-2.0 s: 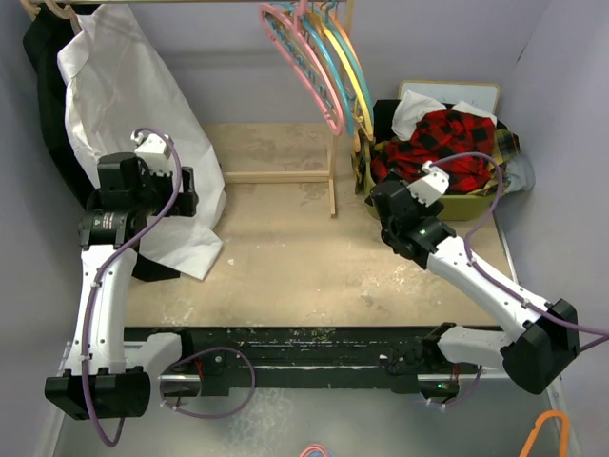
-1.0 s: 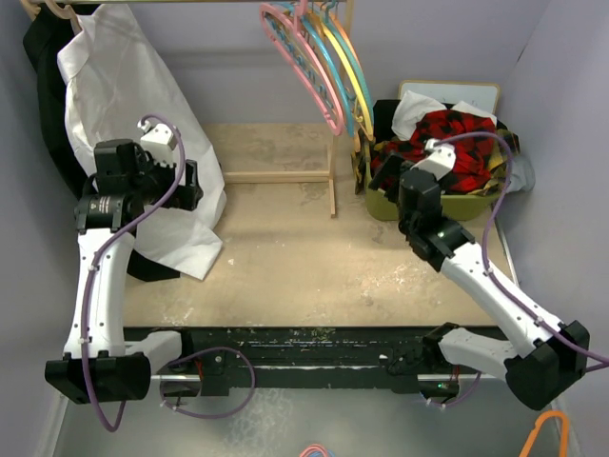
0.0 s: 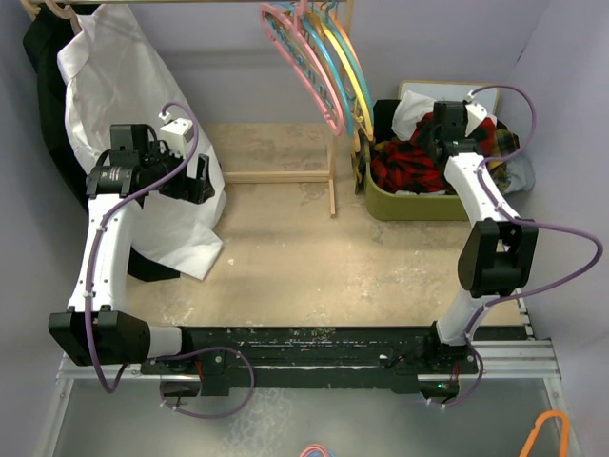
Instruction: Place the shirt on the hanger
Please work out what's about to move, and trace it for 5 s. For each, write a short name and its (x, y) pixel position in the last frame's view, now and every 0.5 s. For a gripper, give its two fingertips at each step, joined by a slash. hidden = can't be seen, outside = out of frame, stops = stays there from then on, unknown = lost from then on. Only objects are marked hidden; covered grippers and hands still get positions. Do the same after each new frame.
red and black plaid shirt: (431, 156) (422, 164) (412, 173) (381, 223) (344, 252) (333, 256) (327, 258) (326, 254) (330, 242) stops
robot's left gripper: (183, 182)/(213, 192) (194, 189)/(220, 202) (221, 195)/(232, 219) (222, 188)/(230, 219) (238, 189)/(241, 228) (237, 217)/(238, 253) (233, 220)/(237, 252) (234, 249)/(234, 279) (229, 246)/(232, 278) (234, 214)/(241, 246) (185, 170)/(216, 188)
robot's right gripper: (425, 141)/(443, 154) (422, 147)/(422, 147) (387, 200)/(387, 200) (410, 188)/(411, 187) (280, 235)/(279, 234) (285, 230)/(302, 208) (307, 286)/(330, 270) (295, 290)/(301, 285) (328, 224)/(328, 224) (325, 216)/(354, 210) (282, 309)/(291, 272)

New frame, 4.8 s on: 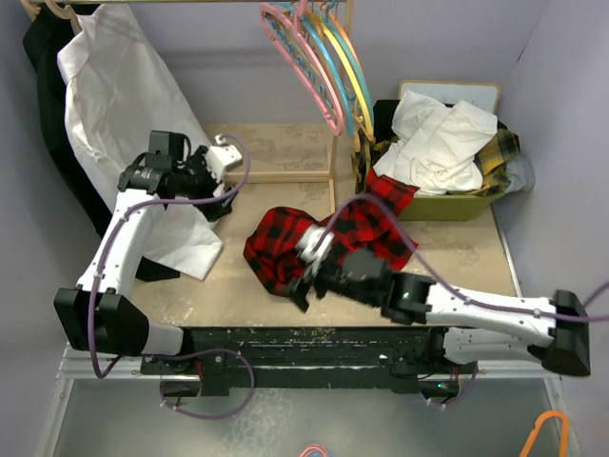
red and black plaid shirt: (330, 242) (330, 242) (330, 242) (335, 237) (350, 230) (362, 224) (364, 220) (364, 218) (351, 211) (286, 175) (251, 183)
robot's left gripper: (213, 184)/(232, 211) (144, 163)/(184, 170) (140, 164)/(181, 169) (166, 168)/(203, 179) (215, 185)/(235, 211) (265, 194)/(271, 226) (296, 197)/(291, 229) (321, 198)/(319, 218) (294, 198)/(294, 198) (195, 130)/(195, 130) (161, 89)/(161, 89)
robot's right gripper: (279, 285)/(300, 251) (280, 306)/(278, 271) (278, 297)/(273, 273) (284, 277)/(284, 277) (324, 224)/(324, 223) (361, 224)/(362, 224) (387, 221)/(387, 220) (387, 220)/(388, 219) (377, 204)/(377, 204) (310, 122)/(311, 121) (307, 66)/(307, 65)

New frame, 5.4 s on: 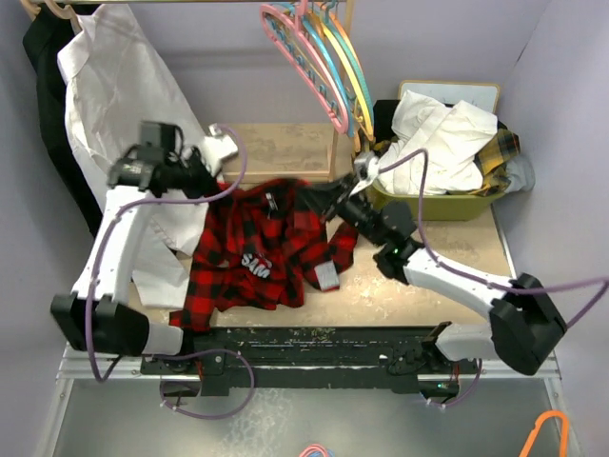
pink plastic hanger: (305, 64) (304, 65) (304, 65) (304, 65) (304, 65) (301, 65) (292, 64) (289, 59) (298, 79) (306, 131) (331, 179)
robot's left gripper: (217, 188)/(217, 188) (235, 218)/(235, 218) (228, 198)/(246, 212) (183, 140)/(217, 158) (165, 150)/(203, 160) (158, 155)/(197, 164) (159, 157)/(198, 166) (162, 158)/(200, 169) (190, 172)/(224, 182) (241, 195)/(266, 203) (259, 215)/(279, 224)
robot's right gripper: (296, 185)/(296, 184) (296, 206)/(296, 206) (305, 204)/(329, 205) (317, 210)/(348, 200) (298, 72)/(315, 69) (321, 88)/(332, 86) (313, 98)/(324, 96) (311, 94)/(312, 94) (334, 106)/(335, 106) (345, 192)/(346, 191) (366, 216)/(367, 216)

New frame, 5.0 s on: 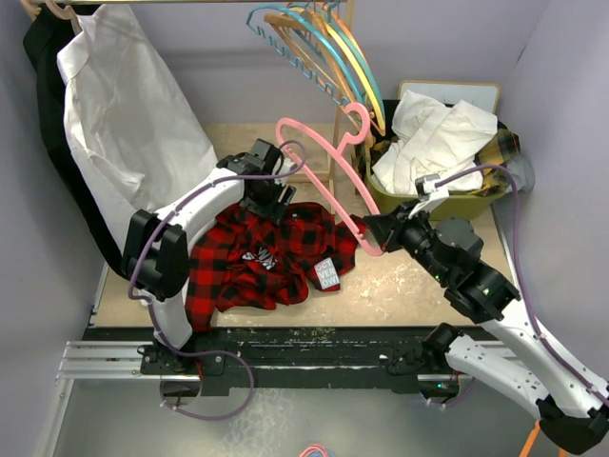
red and black plaid shirt: (259, 258) (259, 258) (259, 255) (259, 253) (259, 256) (259, 258) (259, 257) (259, 252) (259, 248) stops
pink plastic hanger: (331, 179) (336, 196) (335, 223) (329, 237) (329, 243) (328, 248) (328, 246) (328, 226) (330, 206) (327, 209) (315, 214)
robot's left gripper: (259, 214)/(279, 223) (262, 222)/(262, 222) (255, 201)/(255, 201) (253, 194)/(254, 194) (251, 205)/(262, 212) (250, 210)/(261, 217) (259, 211)/(259, 211) (253, 198)/(253, 198) (248, 186)/(248, 186) (247, 183)/(247, 183) (249, 179)/(249, 179)
robot's right gripper: (366, 216)/(366, 216) (370, 228)/(371, 228) (376, 253)/(377, 253) (366, 262)/(367, 261) (363, 265)/(364, 265) (366, 265)/(367, 265) (364, 265)/(365, 265) (375, 248)/(375, 248) (364, 238)/(365, 238) (365, 247)/(365, 246) (355, 245)/(355, 245)

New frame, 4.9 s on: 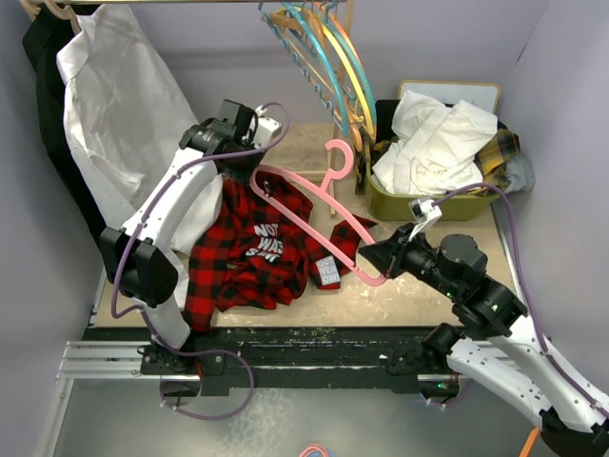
red and black plaid shirt: (259, 246) (258, 245) (256, 245) (253, 244) (249, 243) (247, 240) (246, 238) (245, 237) (239, 238) stops
pink plastic hanger: (322, 217) (298, 208) (279, 201) (271, 204) (262, 207) (264, 207) (265, 200) (265, 184) (257, 179) (254, 182) (253, 185)
robot's left gripper: (248, 179)/(248, 179) (253, 180)/(253, 180) (258, 185)/(258, 186) (244, 193)/(259, 205) (236, 157)/(248, 189) (250, 172)/(248, 196) (248, 200)/(248, 201) (244, 187)/(244, 188) (232, 172)/(233, 174) (227, 181)/(228, 182) (228, 183)/(229, 185)
robot's right gripper: (360, 247)/(361, 247) (339, 238)/(339, 237) (310, 228)/(311, 228) (304, 226)/(304, 225) (296, 231)/(297, 231) (305, 235)/(306, 234) (310, 233)/(310, 232) (316, 220)/(340, 199) (332, 226)/(353, 214) (301, 199)/(313, 191) (288, 192)/(295, 186)

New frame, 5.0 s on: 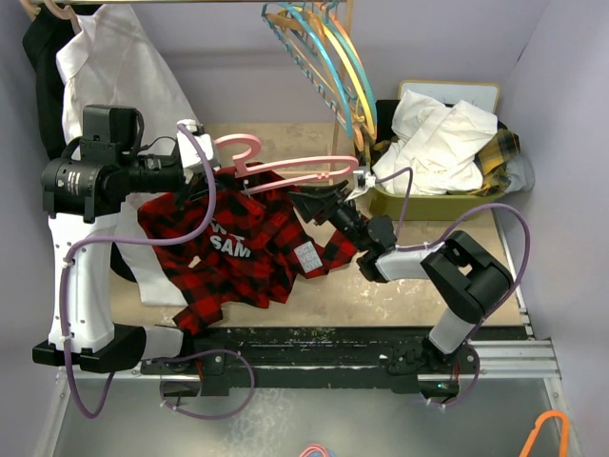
red and black plaid shirt: (236, 241) (236, 241) (237, 242) (238, 245) (243, 241) (244, 231) (244, 239) (249, 246) (254, 253) (257, 257) (258, 256)
pink plastic hanger: (253, 186) (253, 186) (244, 191) (237, 193) (235, 191) (240, 181) (246, 188) (246, 201) (247, 215) (248, 223) (249, 222)
robot's left gripper: (228, 183)/(229, 185) (228, 184)/(229, 186) (225, 190)/(225, 191) (219, 192)/(219, 194) (212, 187)/(213, 189) (225, 166)/(226, 167) (233, 192)/(233, 194) (236, 217)/(236, 219) (240, 223)/(240, 224) stops
robot's right gripper: (288, 193)/(295, 187) (287, 194)/(287, 194) (314, 189)/(314, 189) (330, 190)/(330, 189) (342, 181)/(343, 181) (279, 183)/(279, 183) (298, 246)/(319, 211) (321, 253)/(332, 214) (310, 227)/(318, 190) (277, 209)/(282, 182) (289, 221)/(294, 186)

